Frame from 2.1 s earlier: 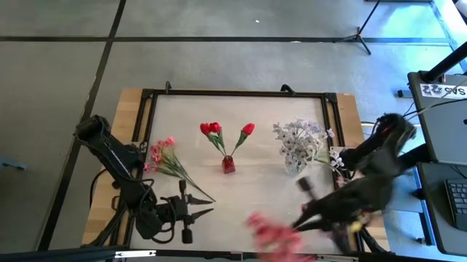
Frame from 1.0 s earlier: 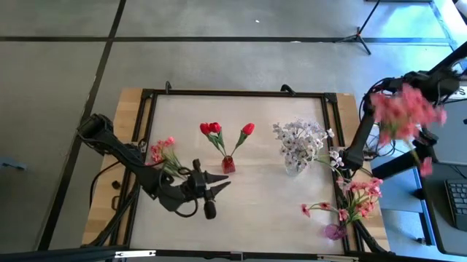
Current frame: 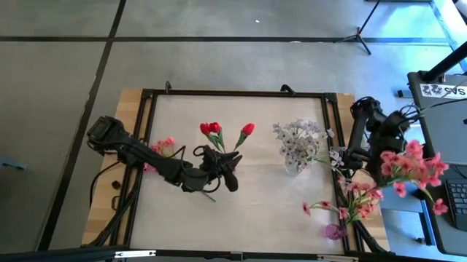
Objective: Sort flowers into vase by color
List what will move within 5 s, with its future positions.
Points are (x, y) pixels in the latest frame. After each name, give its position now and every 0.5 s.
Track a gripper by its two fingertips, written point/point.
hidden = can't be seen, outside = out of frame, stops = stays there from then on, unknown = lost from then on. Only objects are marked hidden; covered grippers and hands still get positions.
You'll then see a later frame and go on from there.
pink flower bunch: (403, 176) (388, 182) (380, 187) (378, 190) (376, 194) (371, 201) (366, 209) (358, 208) (352, 201) stops
pink flower bunch: (352, 203) (351, 206) (351, 206) (352, 205) (353, 208) (355, 218) (357, 227) (356, 230) (352, 227) stops
small purple-pink glass vase: (335, 231) (335, 231) (335, 231) (335, 231) (335, 231) (335, 227) (335, 223) stops
robot's left gripper: (239, 153)/(242, 156) (241, 155)/(244, 158) (243, 158)/(245, 161) (243, 158)/(245, 162) (243, 158)/(245, 162) (243, 158)/(245, 162) (243, 158)/(245, 161) (243, 157)/(245, 160) (243, 157)/(245, 161) (239, 159)/(242, 162) (240, 165)/(242, 169)
robot's right gripper: (382, 187)/(382, 187) (368, 199)/(368, 199) (368, 202)/(368, 202) (364, 205)/(364, 205) (363, 210)/(363, 210) (362, 215)/(361, 215) (355, 220)/(354, 220) (351, 221)/(342, 217) (357, 219)/(342, 214) (358, 211)/(343, 206) (362, 187)/(351, 181)

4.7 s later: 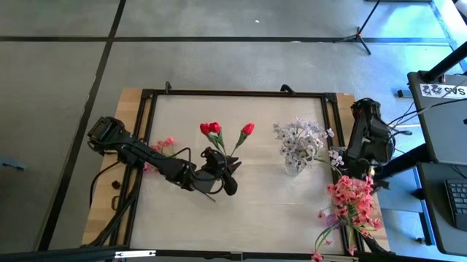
pink flower bunch: (171, 164) (171, 164) (171, 164) (171, 163) (173, 158) (174, 150) (175, 135) (187, 96) (198, 57) (208, 26) (212, 28)
robot's left gripper: (239, 159)/(241, 162) (236, 170)/(238, 174) (203, 178)/(207, 179) (174, 178)/(177, 176) (177, 169)/(180, 167) (175, 162)/(175, 162) (169, 146)/(169, 146) (178, 106)/(178, 106) (198, 60)/(198, 60) (204, 46)/(204, 46) (207, 51)/(207, 51)
robot's right gripper: (362, 206)/(347, 201) (362, 171)/(350, 165) (355, 140)/(344, 133) (354, 154)/(343, 146) (356, 156)/(344, 148) (359, 157)/(346, 149) (347, 145)/(337, 136) (341, 98)/(337, 92) (336, 81)/(332, 76) (341, 79)/(340, 71) (341, 91)/(341, 91)

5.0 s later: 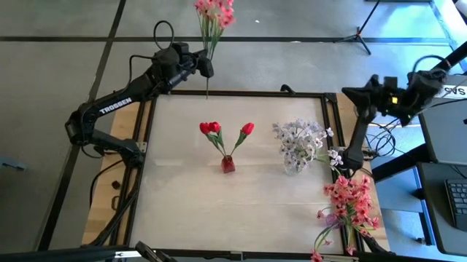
pink flower bunch: (212, 28) (213, 26) (220, 25) (230, 27) (269, 32) (281, 47) (288, 52) (328, 53) (416, 63) hidden (447, 163)
robot's left gripper: (207, 51)/(207, 51) (210, 48)/(210, 48) (220, 44)/(220, 44) (234, 45)/(234, 45) (260, 51)/(260, 51) (267, 65)/(267, 65) (268, 71)/(268, 72) (257, 70)/(261, 77) (257, 75)/(261, 84) (260, 104)/(262, 114) (258, 128)/(259, 138)
robot's right gripper: (341, 91)/(341, 91) (341, 85)/(341, 85) (313, 74)/(313, 73) (286, 58)/(287, 56) (263, 70)/(272, 50) (262, 63)/(270, 45) (264, 59)/(267, 52) (292, 52)/(292, 52) (387, 81)/(387, 80) outside (459, 164)/(459, 164)

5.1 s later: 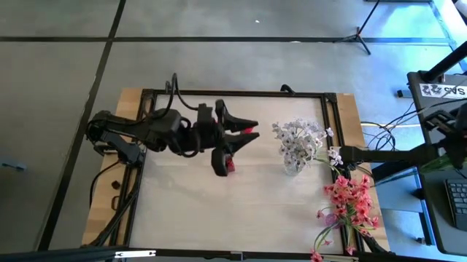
pink flower bunch: (349, 199) (349, 199) (349, 199) (349, 199) (348, 199) (347, 200) (347, 200) (347, 200) (347, 200) (345, 203) (350, 211)
pink flower bunch: (447, 163) (440, 167) (447, 161) (429, 162) (397, 169) (395, 175) (398, 179) (403, 182) (407, 184) (400, 190) (388, 198)
robot's left gripper: (258, 125)/(259, 135) (257, 118)/(259, 126) (252, 116)/(255, 123) (253, 114)/(255, 121) (253, 121)/(256, 128) (253, 124)/(255, 132) (252, 123)/(255, 130) (252, 124)/(255, 131) (252, 124)/(255, 131) (252, 123)/(255, 130) (252, 119)/(255, 125)
robot's right gripper: (458, 166)/(457, 166) (436, 182)/(435, 182) (451, 178)/(451, 178) (428, 182)/(428, 182) (393, 188)/(393, 188) (397, 193)/(397, 193) (396, 197)/(396, 197) (399, 204)/(399, 204) (400, 211)/(400, 211) (391, 210)/(391, 210) (385, 216)/(384, 216)

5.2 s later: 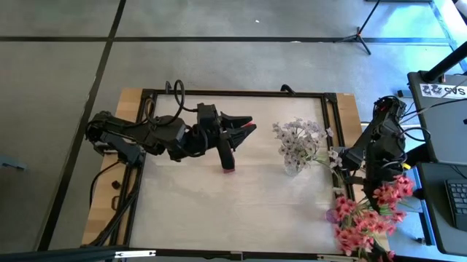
pink flower bunch: (384, 201) (377, 200) (380, 196) (374, 194) (368, 190) (365, 184) (360, 180) stops
robot's left gripper: (252, 119)/(256, 125) (252, 119)/(256, 125) (252, 119)/(256, 126) (252, 119)/(255, 126) (252, 119)/(255, 126) (252, 119)/(255, 125) (252, 119)/(255, 126) (252, 119)/(256, 125) (252, 118)/(256, 125) (252, 118)/(256, 126) (253, 134)/(256, 143)
robot's right gripper: (380, 216)/(380, 216) (373, 215)/(369, 214) (386, 211)/(373, 208) (378, 204)/(363, 200) (377, 196)/(362, 192) (370, 186)/(358, 181) (364, 179)/(352, 173) (363, 167)/(353, 160) (362, 123)/(354, 116) (338, 128)/(336, 126) (357, 117)/(356, 117)

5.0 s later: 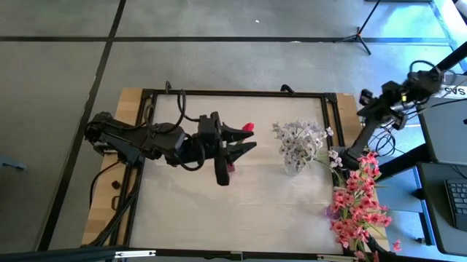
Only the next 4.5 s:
robot's left gripper: (253, 134)/(256, 143) (252, 143)/(254, 153) (248, 160)/(248, 171) (247, 162)/(248, 173) (249, 154)/(250, 165) (251, 147)/(253, 157) (250, 151)/(252, 161) (251, 148)/(252, 158) (248, 159)/(249, 169) (207, 156)/(204, 166)
robot's right gripper: (357, 117)/(356, 117) (342, 122)/(342, 122) (335, 119)/(335, 119) (346, 124)/(346, 124) (355, 114)/(355, 114) (336, 101)/(336, 101) (325, 106)/(325, 106) (308, 115)/(309, 115) stops

